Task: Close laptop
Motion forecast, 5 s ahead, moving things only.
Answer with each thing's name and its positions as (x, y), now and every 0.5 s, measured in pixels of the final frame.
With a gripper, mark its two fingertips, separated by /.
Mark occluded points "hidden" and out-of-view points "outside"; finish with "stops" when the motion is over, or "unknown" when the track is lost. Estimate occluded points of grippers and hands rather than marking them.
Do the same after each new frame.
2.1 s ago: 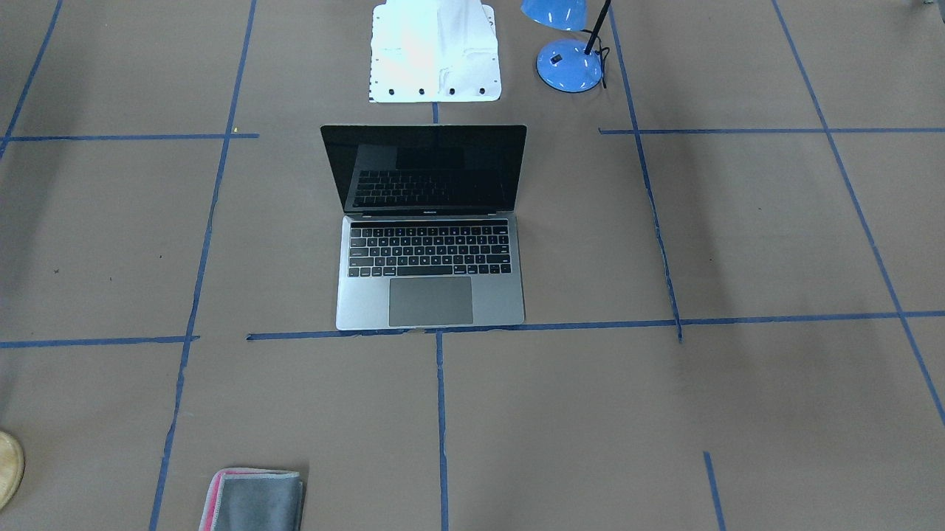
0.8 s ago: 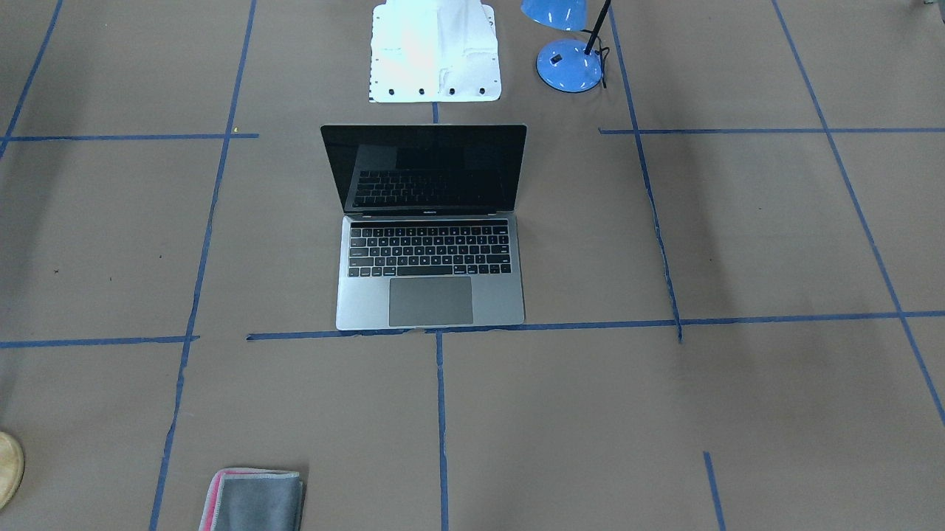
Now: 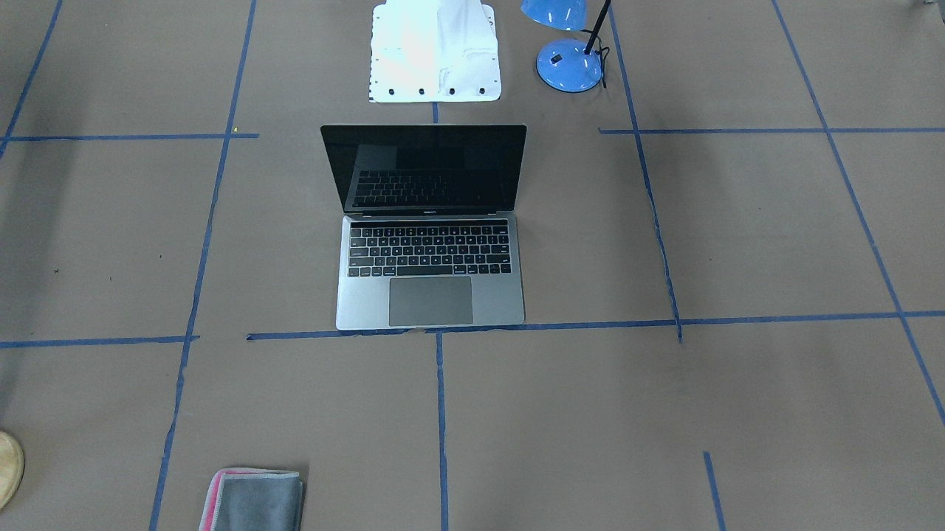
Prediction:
silver laptop: (428, 224) (428, 224) (428, 224) (428, 224) (428, 224) (428, 224) (428, 224) (428, 225) (428, 234) (428, 243) (429, 261)
robot's left gripper: outside outside/(902, 103) (764, 50)/(727, 43) (588, 13)/(588, 13) (531, 42)/(531, 42) (507, 81)/(506, 81) (485, 102)/(485, 102) (475, 113)/(475, 113) (486, 143)/(486, 143) (493, 162)/(492, 162) (493, 190)/(493, 190)
robot's right gripper: outside outside outside (134, 62)/(134, 62) (297, 67)/(297, 67) (352, 92)/(352, 92) (367, 110)/(367, 110) (367, 119)/(367, 119) (362, 141)/(362, 141) (356, 167)/(356, 167) (363, 203)/(363, 203)

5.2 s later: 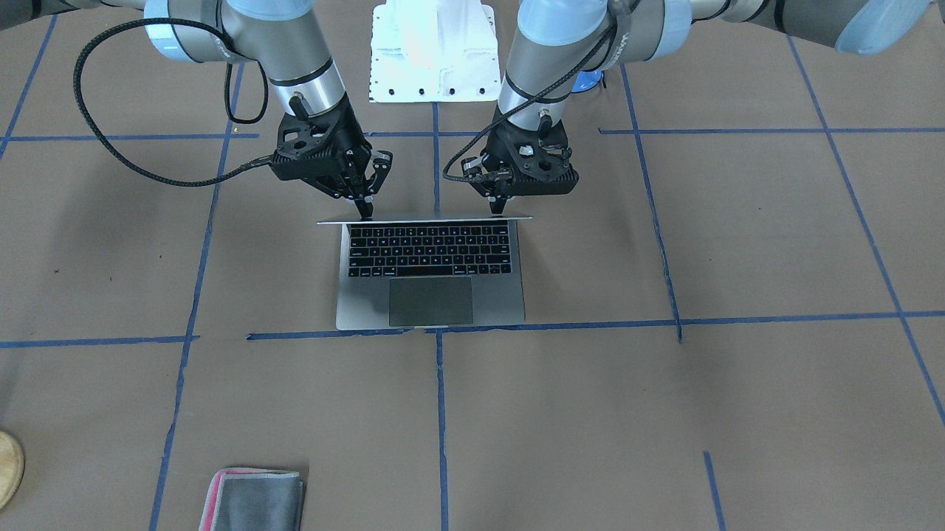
robot's left gripper: (494, 212)/(493, 212) (493, 234)/(493, 234) (491, 249)/(490, 249) (490, 272)/(490, 272) (490, 291)/(490, 291) (493, 296)/(492, 296) (515, 291)/(486, 294) (626, 249)/(569, 257) (751, 223)/(691, 233) (915, 213)/(850, 215) outside/(942, 189)
robot's right gripper: (367, 223)/(367, 223) (378, 248)/(378, 248) (385, 276)/(385, 276) (383, 287)/(383, 287) (376, 289)/(376, 289) (372, 288)/(372, 288) (359, 278)/(328, 281) (244, 235)/(177, 242) (45, 190)/outside outside outside

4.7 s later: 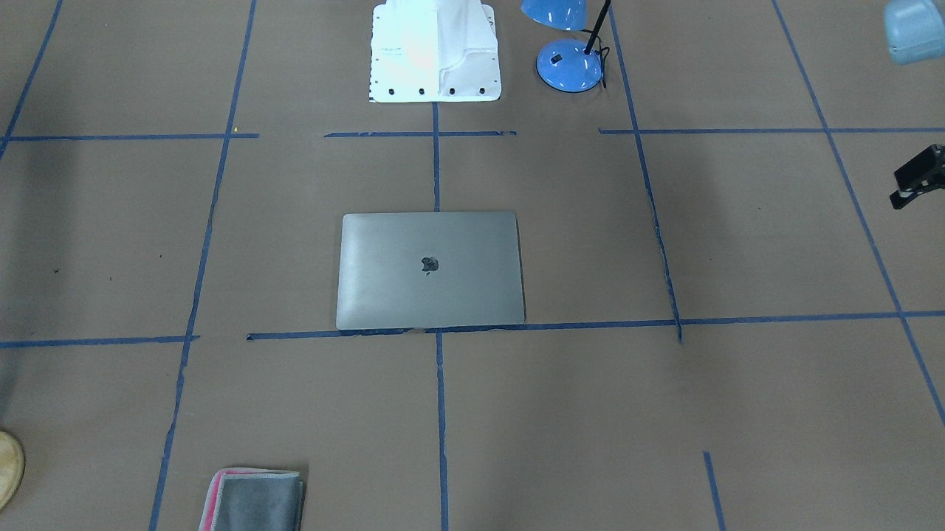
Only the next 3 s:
robot's left gripper: outside/(898, 204) outside outside stops

